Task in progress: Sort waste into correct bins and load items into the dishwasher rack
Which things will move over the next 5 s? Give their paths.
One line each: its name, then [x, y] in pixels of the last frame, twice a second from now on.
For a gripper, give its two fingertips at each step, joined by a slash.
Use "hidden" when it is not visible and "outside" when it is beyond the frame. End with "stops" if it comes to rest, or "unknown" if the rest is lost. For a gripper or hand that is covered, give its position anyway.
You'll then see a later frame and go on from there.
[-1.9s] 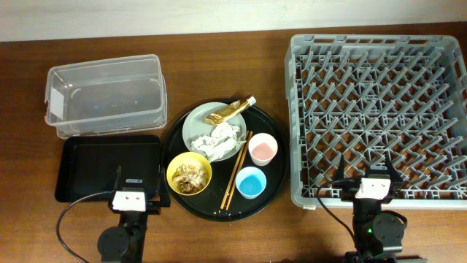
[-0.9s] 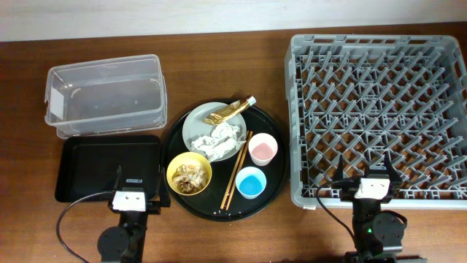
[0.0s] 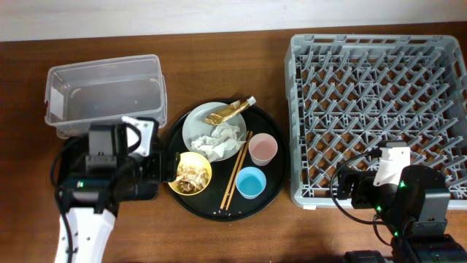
gold wrapper: [229, 111] [229, 111] [215, 86] hidden hidden [95, 112] hidden hidden [108, 110] stops
crumpled white napkin: [225, 134] [225, 134] [225, 132] [151, 94] [141, 93] [135, 92] stops
crumpled white napkin: [213, 146] [213, 146] [213, 146] [213, 146] hidden hidden hidden [135, 116] stops
robot's left gripper: [142, 157]/[178, 160] [203, 100]/[230, 111] [216, 119]/[216, 119] [143, 83]/[143, 83] [164, 101]/[198, 101] [216, 150]/[219, 152] [122, 93]/[122, 93] [95, 125]/[103, 121] [102, 113]/[109, 109] [198, 164]/[217, 167] [208, 176]/[217, 177]

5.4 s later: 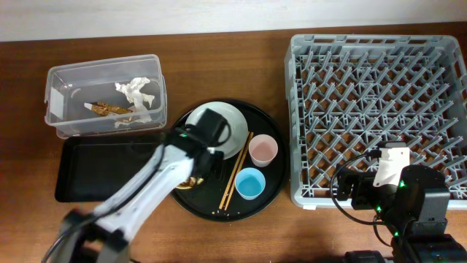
yellow bowl: [185, 168] [129, 161] [124, 151] [142, 142] [173, 136] [204, 129] [235, 122] stops
food scraps: [185, 173] [126, 167] [123, 175] stops
pink cup: [263, 150] [263, 150] [263, 150] [263, 150] [263, 151] [263, 153] [263, 155] [267, 147] [271, 140] [276, 133] [316, 116]
robot's left gripper: [208, 172]/[208, 172] [144, 156]/[144, 156] [123, 145]/[123, 145] [140, 139]/[140, 139] [217, 159]/[217, 159] [240, 129]/[245, 132] [251, 150]/[265, 160] [243, 113]/[243, 113] [253, 128]/[253, 128] [264, 130]/[264, 130] [210, 126]/[224, 127]
robot's right gripper: [338, 166]/[380, 165] [338, 166]/[380, 165] [338, 168]/[380, 167] [338, 168]/[380, 167] [338, 168]/[380, 166] [338, 168]/[380, 166] [338, 168]/[380, 167] [312, 144]/[346, 137] [281, 152]/[282, 122] [282, 148]/[281, 128] [308, 129]/[324, 123]

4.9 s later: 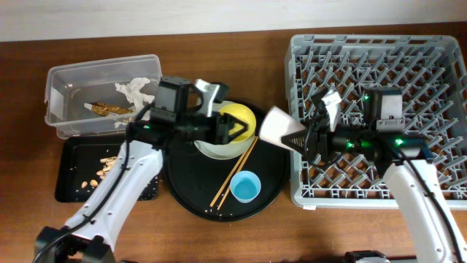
pink cup: [282, 129] [370, 124] [377, 142] stops
blue cup: [245, 186] [245, 186] [245, 186] [240, 156] [244, 123] [257, 120] [276, 124] [320, 134] [348, 139] stops
robot's left gripper: [237, 125]/[248, 128] [188, 125]/[204, 126] [192, 134]/[209, 136] [232, 185]/[233, 185] [228, 108]/[228, 108] [250, 120]/[250, 120] [237, 119]/[244, 118] [186, 127]/[201, 127] [185, 129]/[200, 129] stops
robot's right gripper: [285, 137]/[294, 127] [385, 130]/[405, 136] [359, 116]/[395, 126] [315, 133]/[352, 129] [283, 134]/[303, 123] [265, 135]/[269, 119] [283, 131]/[292, 124] [347, 134]/[367, 135] [332, 136]/[366, 137] [334, 137]/[368, 138] [337, 142]/[363, 143]

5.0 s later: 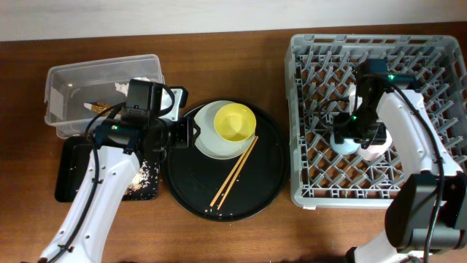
yellow bowl: [235, 122] [235, 122] [235, 122] [235, 122] [235, 122] [239, 115] [250, 96] [261, 78] [298, 69] [342, 63] [377, 58]
robot's left gripper: [185, 131]/[200, 131] [185, 131]/[200, 131] [185, 131]/[200, 131] [185, 131]/[200, 131] [178, 136]/[199, 136] [132, 150]/[155, 140] [130, 149]/[153, 139] [130, 149]/[152, 139] [129, 142]/[152, 132] stops
robot's right gripper: [337, 142]/[363, 143] [337, 132]/[369, 133] [342, 132]/[361, 133] [344, 125]/[363, 126] [326, 134]/[361, 138] [251, 109]/[280, 96] [253, 123]/[261, 121] [262, 105]/[262, 105] [404, 44]/[404, 44] [382, 60]/[382, 60] [377, 61]/[377, 61]

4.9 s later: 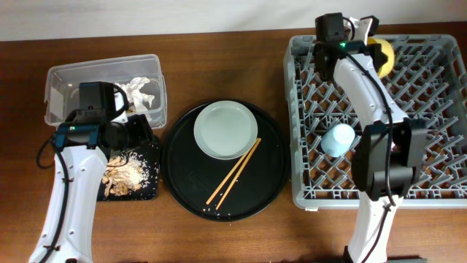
yellow bowl: [377, 58] hidden [339, 75] [339, 75] [339, 75] [339, 75] hidden [339, 75] stops
pale grey plate: [225, 130] [225, 130] [225, 130] [225, 130] [219, 134] [209, 140] stops
wooden chopstick: [232, 171] [232, 171] [232, 171] [232, 171] [235, 171] [239, 171] [239, 171] [239, 171] [271, 143] [305, 139] [309, 140]
wooden chopstick: [238, 174] [238, 174] [238, 174] [247, 177] [275, 155] [306, 123] [308, 135] stops
robot's right gripper: [386, 59]/[386, 59] [339, 80]/[369, 78] [237, 168]/[263, 164] [233, 181]/[257, 179] [260, 177]/[260, 177] [314, 123]/[315, 123] [272, 118]/[305, 116] [233, 178]/[256, 170] [266, 162]/[267, 162] [311, 139]/[312, 139] [290, 108]/[310, 106]

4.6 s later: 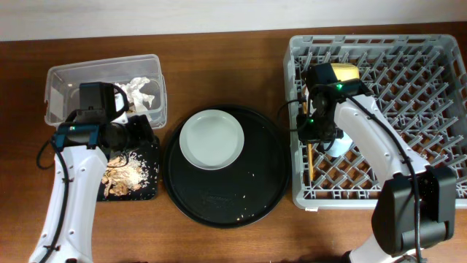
pale grey plate: [212, 140] [212, 140] [225, 126] [257, 94] hidden hidden [312, 80] stops
robot's left gripper: [128, 143]/[152, 133] [127, 145]/[152, 135] [101, 167]/[131, 150] [101, 166]/[131, 150] [101, 165]/[131, 148] [102, 165]/[131, 148] [126, 142]/[163, 134] [122, 165]/[162, 161] [115, 181]/[157, 178] stops
robot's right gripper: [309, 139]/[313, 139] [268, 107]/[288, 103] [241, 143]/[251, 141] [289, 89]/[290, 89] [346, 62]/[347, 62] [310, 89]/[319, 89] [334, 88]/[373, 92] [340, 139]/[380, 139] [343, 159]/[385, 158] [327, 160]/[366, 154] [325, 161]/[364, 156]

